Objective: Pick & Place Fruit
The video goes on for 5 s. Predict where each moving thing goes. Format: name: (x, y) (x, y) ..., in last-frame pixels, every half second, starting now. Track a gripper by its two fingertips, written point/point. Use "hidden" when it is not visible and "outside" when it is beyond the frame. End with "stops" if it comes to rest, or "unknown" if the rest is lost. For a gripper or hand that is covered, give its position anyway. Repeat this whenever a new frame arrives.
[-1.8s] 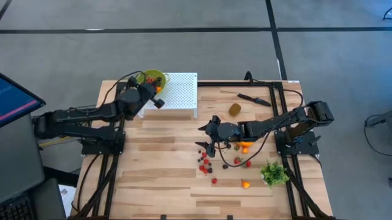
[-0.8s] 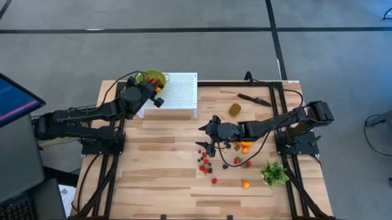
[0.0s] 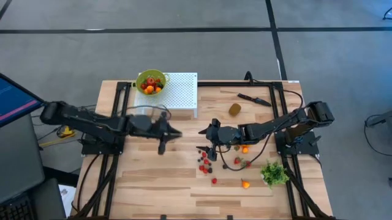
blackberry: (225, 166) (225, 166) hidden hidden hidden hidden hidden hidden hidden (205, 168) (194, 158)
robot's left gripper: (182, 134)/(182, 136) (190, 150)/(190, 151) (190, 149)/(190, 150) (190, 149)/(190, 150) (190, 149)/(190, 150) (190, 149)/(190, 150) (190, 149)/(190, 150) (190, 149)/(190, 150) (190, 149)/(190, 149) (190, 150)/(188, 156) (190, 142)/(189, 152)
robot's right gripper: (196, 146)/(199, 133) (202, 153)/(205, 140) (211, 165)/(214, 154) (216, 169)/(220, 158) (226, 173)/(229, 162) (225, 170)/(227, 159) (225, 172)/(227, 161) (225, 171)/(226, 167) (222, 171)/(222, 168) (206, 172)/(205, 169) (194, 159)/(193, 156)

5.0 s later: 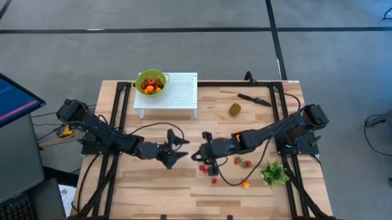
blackberry: (194, 158) (190, 152) (189, 147) (190, 144) (185, 131) (177, 112) (158, 83) hidden hidden hidden (154, 89)
robot's left gripper: (190, 142)/(189, 152) (193, 142)/(192, 147) (192, 141)/(193, 145) (192, 138)/(192, 140) (192, 138)/(192, 141) (185, 117)/(187, 121) (151, 72)/(156, 75) (153, 75)/(157, 78) (155, 77)/(160, 80) (160, 82)/(167, 89) (174, 101)/(178, 111)
robot's right gripper: (194, 159)/(193, 156) (189, 151)/(189, 147) (188, 146)/(188, 142) (187, 144)/(187, 141) (188, 145)/(188, 140) (200, 146)/(201, 137) (199, 150)/(200, 142) stops

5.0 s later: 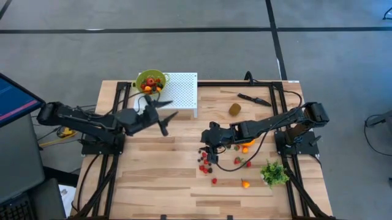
robot's left gripper: (174, 101)/(178, 111) (185, 134)/(184, 143) (184, 158)/(182, 166) stops
robot's right gripper: (200, 149)/(201, 143) (215, 152)/(217, 147) (226, 154)/(228, 150) (224, 142)/(226, 138) (228, 140)/(230, 136) (224, 145)/(227, 137) (224, 144)/(228, 137) (224, 143)/(227, 138) (223, 143)/(224, 140) (221, 144)/(222, 140) (220, 145)/(221, 142)

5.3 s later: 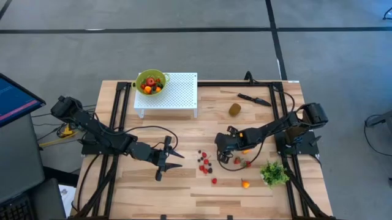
blackberry: hidden (203, 153) (197, 155) (195, 150) (192, 146) (191, 143) (191, 141) (190, 141) (180, 118) (156, 84) (153, 81)
robot's left gripper: (184, 158)/(182, 166) (185, 154)/(183, 161) (188, 151)/(186, 156) (190, 148)/(189, 153) (193, 140)/(192, 147) (194, 139)/(193, 146) (194, 137)/(193, 141) (194, 138)/(193, 141) (189, 126)/(190, 130) (155, 80)/(159, 84) (150, 78)/(155, 81)
robot's right gripper: (218, 147)/(219, 143) (201, 155)/(202, 151) (196, 157)/(196, 153) (192, 154)/(192, 150) (191, 148)/(191, 144) (190, 143)/(190, 139) (190, 143)/(190, 139) (190, 143)/(190, 139) (195, 141)/(196, 134) (198, 140)/(200, 133) (198, 140)/(200, 134)

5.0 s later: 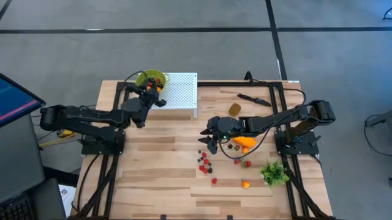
blackberry: (153, 81) (151, 84) (151, 88) (151, 91) stops
blackberry: (230, 146) (230, 146) (230, 146) (230, 146) hidden hidden hidden hidden hidden hidden (217, 158)
robot's left gripper: (150, 78)/(155, 81) (151, 81)/(156, 84) (156, 84)/(162, 89) (183, 133)/(183, 141) (182, 143)/(181, 151) stops
robot's right gripper: (198, 140)/(200, 134) (198, 140)/(200, 134) (199, 141)/(200, 135) (214, 162)/(214, 157) (231, 157)/(232, 155) (230, 150)/(230, 147) (229, 147)/(230, 141) (229, 147)/(230, 142) (230, 147)/(231, 143) (230, 147)/(231, 143) (216, 159)/(215, 156)

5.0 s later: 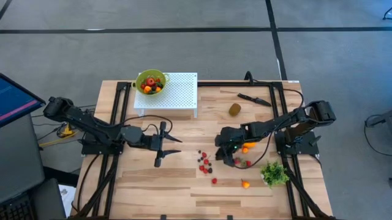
blackberry: (217, 158) (211, 153) (204, 148) (198, 144) (196, 141) (194, 140) (195, 140) (192, 132) (176, 100) (165, 93) (155, 87)
robot's left gripper: (182, 143)/(181, 151) (189, 145)/(188, 150) (192, 145)/(192, 150) (194, 143)/(193, 149) (194, 142)/(193, 148) (193, 141)/(193, 147) (193, 144)/(193, 145) (193, 140)/(193, 140) (173, 98)/(173, 98) (153, 80)/(153, 80) (154, 83)/(154, 83)
robot's right gripper: (216, 159)/(215, 156) (204, 155)/(204, 152) (200, 147)/(199, 144) (198, 146)/(197, 142) (194, 142)/(194, 138) (194, 142)/(193, 138) (194, 142)/(193, 138) (194, 140)/(192, 130) (195, 134)/(195, 125) stops

